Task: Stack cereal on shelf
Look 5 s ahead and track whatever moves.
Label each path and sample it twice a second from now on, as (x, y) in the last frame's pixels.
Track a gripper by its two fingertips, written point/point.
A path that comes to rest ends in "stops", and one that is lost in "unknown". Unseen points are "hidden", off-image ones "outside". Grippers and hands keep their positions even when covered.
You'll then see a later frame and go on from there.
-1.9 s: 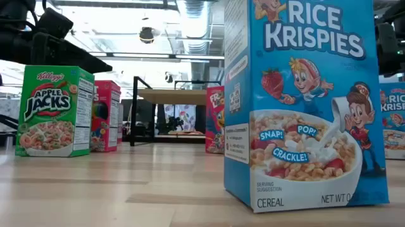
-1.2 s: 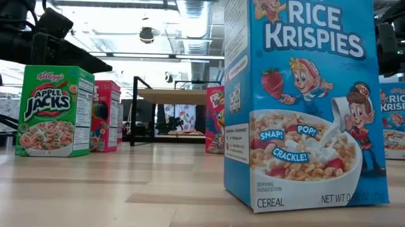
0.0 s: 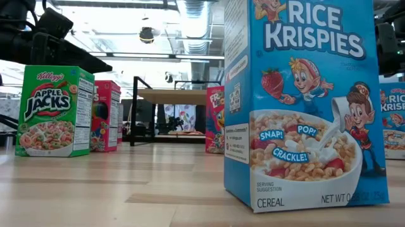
robot's right gripper: (315, 73)/(308, 83) (315, 73)/(308, 83) (315, 73)/(308, 83) (315, 73)/(308, 83) (315, 73)/(308, 83) (314, 66)/(308, 78) (314, 64)/(308, 78) (311, 69)/(308, 86) (311, 69)/(309, 87) (313, 64)/(308, 81) (330, 6)/(317, 27)

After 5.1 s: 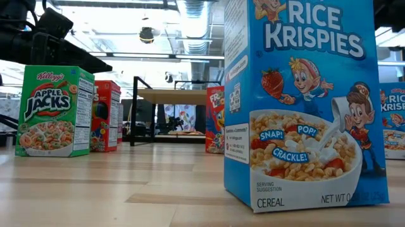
robot's left gripper: (111, 68)/(105, 66) (111, 68)/(105, 66) (111, 68)/(105, 66) (111, 68)/(105, 66) (111, 68)/(105, 66) (111, 68)/(105, 66) (110, 73)/(105, 56) (112, 62)/(107, 42) (109, 56)/(98, 28) (112, 46)/(104, 17) (109, 17)/outside
robot's right gripper: (333, 1)/(319, 23) outside outside outside outside outside outside stops

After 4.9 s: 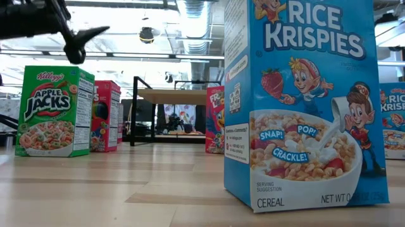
red Froot Loops cereal box: (95, 116) (95, 116) (95, 116) (95, 116) (95, 116) (95, 116) (95, 116) (95, 116) (107, 95) (119, 75) (140, 47)
robot's left gripper: (110, 25)/outside outside (118, 11)/outside (114, 36)/(109, 16) (113, 59)/(105, 45) (108, 72)/(99, 63) (107, 85)/(96, 80) (104, 96)/(94, 95) (101, 96)/(93, 94) (114, 74)/(106, 69) (150, 26)/(146, 23)

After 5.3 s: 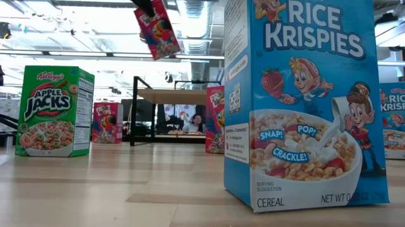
red Froot Loops cereal box: (157, 29) (166, 34) (172, 58) (169, 64) (166, 68) (168, 71) (167, 72) (167, 72) (166, 73) (165, 75) (164, 76)
robot's left gripper: (156, 16)/(155, 16) (163, 22)/(164, 24) (169, 46)/(170, 48) (168, 53)/(169, 54) (164, 56)/(164, 57) (166, 61)/(166, 62) stops

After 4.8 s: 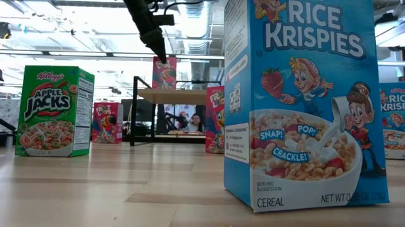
robot's left gripper: (164, 59)/(165, 62) (164, 57)/(165, 59) (161, 42)/(163, 43) (149, 49)/(150, 44) (153, 65)/(154, 62) (153, 66)/(154, 65) (151, 67)/(152, 65) (154, 67)/(156, 67) (158, 74)/(159, 73) (168, 74)/(169, 73) (171, 73)/(173, 71)

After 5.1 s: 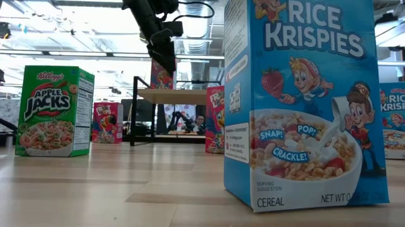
robot's left gripper: (172, 72)/(174, 71) (173, 71)/(176, 70) (170, 70)/(171, 69) (166, 81)/(167, 82) (166, 81)/(168, 83) (169, 79)/(170, 81) (167, 79)/(168, 82) (166, 79)/(167, 82) (170, 78)/(172, 81) (179, 62)/(182, 63) (179, 39)/(182, 40)
robot's right gripper: outside outside outside outside outside outside outside outside outside outside (286, 11)/(294, 17)

